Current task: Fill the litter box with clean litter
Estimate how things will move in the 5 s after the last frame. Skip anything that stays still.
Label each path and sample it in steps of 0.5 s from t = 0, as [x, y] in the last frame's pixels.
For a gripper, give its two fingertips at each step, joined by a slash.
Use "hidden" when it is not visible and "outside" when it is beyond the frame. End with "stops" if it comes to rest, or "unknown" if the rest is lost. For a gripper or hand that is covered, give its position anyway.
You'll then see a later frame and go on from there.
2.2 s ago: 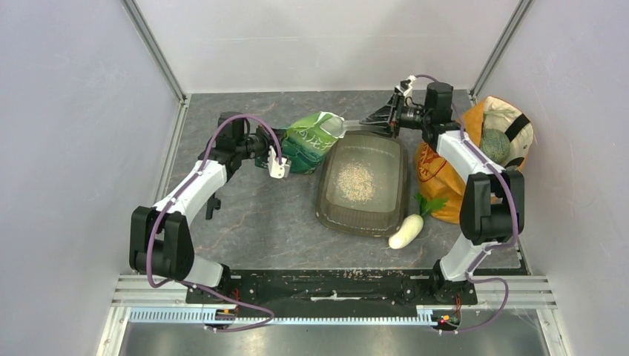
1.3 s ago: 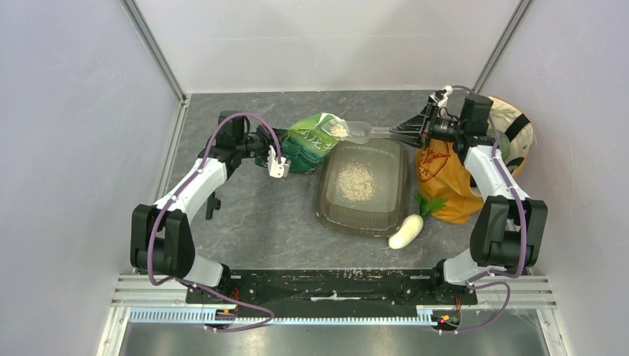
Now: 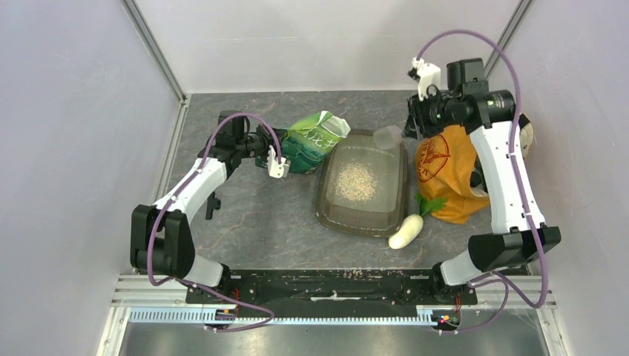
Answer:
clear plastic scoop: [394, 136] [362, 118] hidden hidden hidden hidden hidden hidden hidden [323, 123] hidden
robot's right gripper: [404, 134]/[409, 131] [378, 113]/[382, 112] [348, 124]/[353, 122] [331, 135]/[336, 134] [338, 128]/[343, 129] [330, 138]/[335, 139] [315, 141]/[319, 143] [303, 129]/[305, 132] [316, 126]/[318, 130] [332, 115]/[336, 117] [330, 137]/[334, 138]

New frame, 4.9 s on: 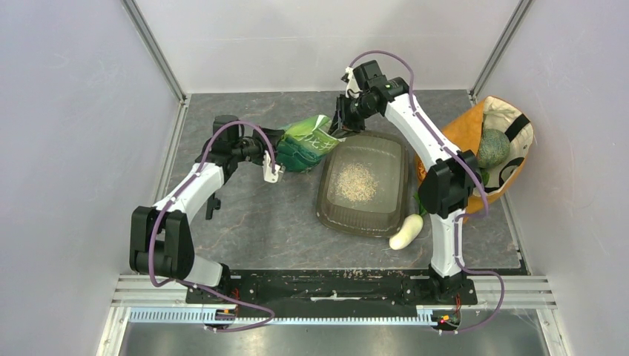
clear plastic scoop: hidden hidden hidden hidden hidden [330, 125] [341, 128] [355, 131] [370, 135] [370, 128] [369, 121]
robot's right gripper: [330, 136]/[335, 137] [319, 141]/[323, 142] [308, 145]/[311, 146] [298, 138]/[300, 141] [317, 129]/[319, 132] [335, 126]/[337, 129] [358, 127]/[359, 130] [379, 132]/[379, 136] [396, 135]/[396, 139] [407, 151]/[410, 154] [398, 157]/[403, 156]

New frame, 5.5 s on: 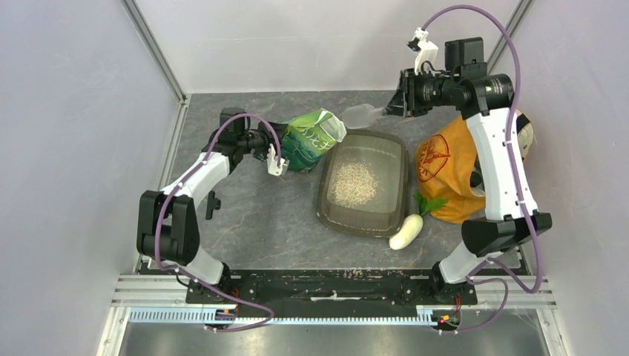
clear plastic scoop: [368, 114] hidden hidden hidden hidden hidden hidden hidden [332, 123] [347, 125] [359, 131]
robot's right gripper: [384, 112]/[389, 111] [359, 116]/[363, 116] [339, 131]/[343, 132] [332, 136]/[337, 137] [320, 140]/[324, 141] [308, 141]/[311, 143] [301, 129]/[303, 132] [317, 122]/[318, 126] [345, 124]/[346, 128] [364, 125]/[364, 129] [379, 128]/[379, 132]

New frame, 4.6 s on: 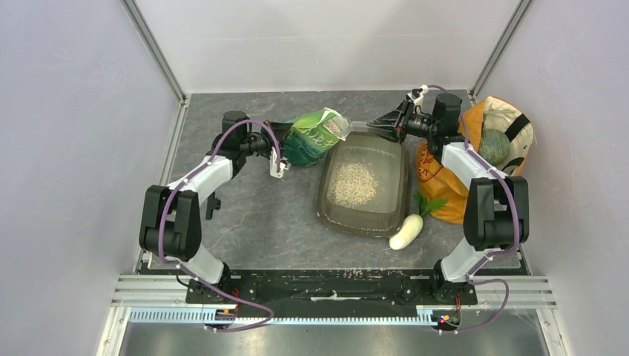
green litter bag: [313, 137] [313, 136] [313, 136] [311, 135] [305, 136] [296, 134] [282, 131] [267, 130] [264, 131] [269, 135] [269, 137]
clear plastic scoop: [350, 126] [362, 133] [376, 142] [386, 160] [390, 167] [347, 179] [296, 198] [277, 204] [265, 200] stops
robot's left gripper: [293, 126]/[293, 126] [293, 126]/[293, 126] [293, 125]/[293, 125] [291, 124]/[291, 124] [286, 130]/[286, 130] [278, 130]/[278, 130] [263, 124]/[263, 124] [248, 126]/[248, 126] [245, 126]/[245, 126] [250, 130]/[250, 130] [250, 132]/[250, 132]
robot's right gripper: [367, 125]/[368, 129] [383, 129]/[383, 133] [406, 142]/[406, 146] [411, 158]/[415, 160] [405, 162]/[410, 159] [365, 163]/[368, 160] [314, 186]/[316, 184] [295, 194]/[301, 188] [298, 152]/[308, 141] [303, 105]/[313, 92] [299, 110]/[302, 107]

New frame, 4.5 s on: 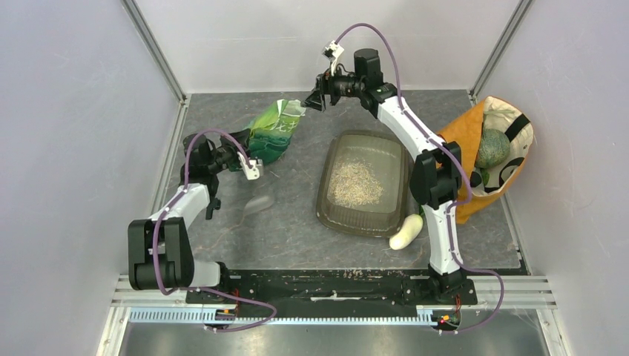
green litter bag: [269, 136] [269, 137] [264, 138] [264, 141] [263, 143] [258, 146] [259, 146] [266, 139] [270, 138] [270, 141] [272, 145]
robot's left gripper: [250, 130]/[250, 130] [251, 132]/[251, 133] [234, 103]/[247, 128] [242, 119]/[253, 137] [238, 124]/[238, 124] [238, 131]/[238, 131] [237, 129]/[237, 129] [238, 113]/[239, 114] [238, 128]/[250, 132] [184, 92]/[201, 97] [245, 105]/[257, 113]
robot's right gripper: [302, 104]/[312, 92] [300, 109]/[300, 109] [293, 112]/[293, 112] [294, 116]/[294, 116] [303, 115]/[314, 109] [296, 136]/[299, 118] [285, 131]/[285, 131] [291, 130]/[291, 130] [298, 128]/[298, 128] stops

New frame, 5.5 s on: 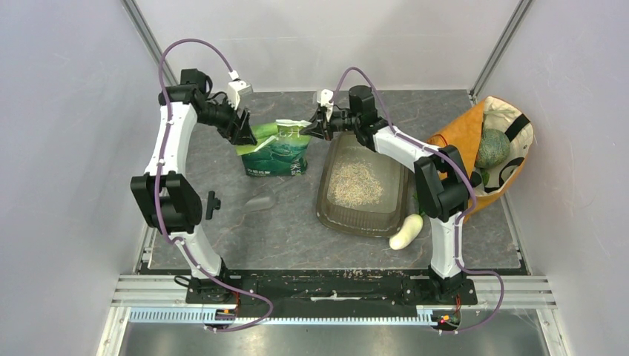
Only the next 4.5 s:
robot's left gripper: [247, 132]/[256, 142] [195, 109]/[212, 118] [241, 113]/[253, 126] [248, 105]/[248, 105] [241, 122]/[248, 121] [249, 109]/[259, 131] [264, 128]/[266, 149] [263, 141]/[263, 145] stops
robot's right gripper: [301, 131]/[301, 131] [302, 130]/[302, 130] [302, 132]/[302, 132] [302, 134]/[302, 127] [303, 134]/[303, 134] [303, 135]/[303, 135] [303, 136]/[303, 136] [308, 133]/[308, 128] [312, 118]/[312, 110] [301, 144]/[300, 134]

